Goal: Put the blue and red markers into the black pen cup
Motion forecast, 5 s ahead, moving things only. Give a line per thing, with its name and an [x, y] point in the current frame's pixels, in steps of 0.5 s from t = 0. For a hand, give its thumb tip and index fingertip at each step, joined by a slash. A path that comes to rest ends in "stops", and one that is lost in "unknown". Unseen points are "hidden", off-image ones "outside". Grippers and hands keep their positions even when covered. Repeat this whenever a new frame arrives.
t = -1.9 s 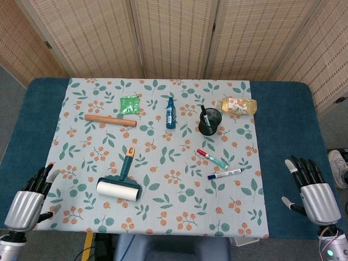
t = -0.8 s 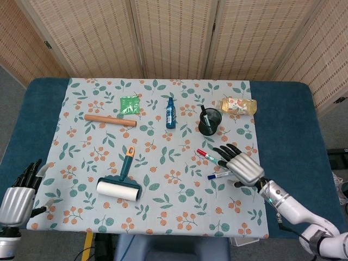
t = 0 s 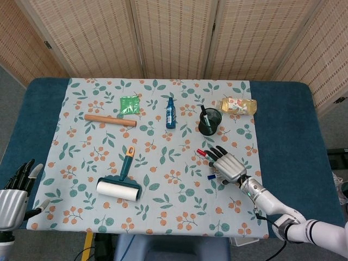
white marker with blue cap: [225, 173] [225, 173] [226, 167] [215, 147] [212, 125] [212, 114] [206, 116] stops
left robot hand: [49, 200]/[42, 164] [47, 200]/[38, 164] [48, 200]/[40, 165] [51, 199]/[43, 164] [47, 198]/[39, 163] [44, 197]/[34, 161] [41, 195]/[30, 159] [43, 195]/[34, 159] [46, 197]/[38, 161] [46, 200]/[37, 162] [45, 202]/[35, 163]
right robot hand: [214, 174]/[209, 164] [214, 174]/[210, 168] [216, 175]/[208, 161] [204, 149]/[205, 140] [204, 126]/[208, 117] [207, 114]/[211, 107] [200, 115]/[204, 107] [201, 117]/[214, 82] [216, 151]/[215, 133] [227, 166]/[227, 157] [223, 160]/[226, 155]

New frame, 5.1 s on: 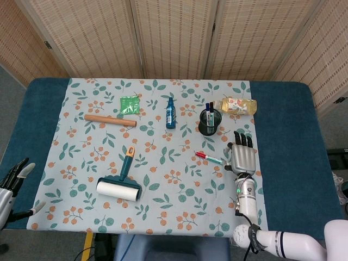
green marker with red cap: [212, 159] [212, 159] [212, 159] [212, 159] [211, 159] [212, 143] [217, 122] [213, 111] [200, 111] [205, 111] [206, 112]
left robot hand: [45, 202]/[34, 164] [42, 202]/[31, 163] [39, 201]/[25, 164] [39, 201]/[24, 164] [36, 203]/[20, 165] [40, 204]/[27, 165] [41, 202]/[29, 163] [38, 200]/[24, 162] [34, 199]/[19, 161] [36, 198]/[22, 160] [43, 199]/[32, 161]
right robot hand: [222, 158]/[225, 154] [212, 163]/[215, 153] [207, 159]/[207, 152] [204, 159]/[204, 151] [202, 160]/[203, 152] [201, 143]/[204, 135] [207, 120]/[212, 113] [206, 108]/[211, 102] [193, 108]/[200, 99] [193, 111]/[216, 84] [223, 141]/[239, 100]

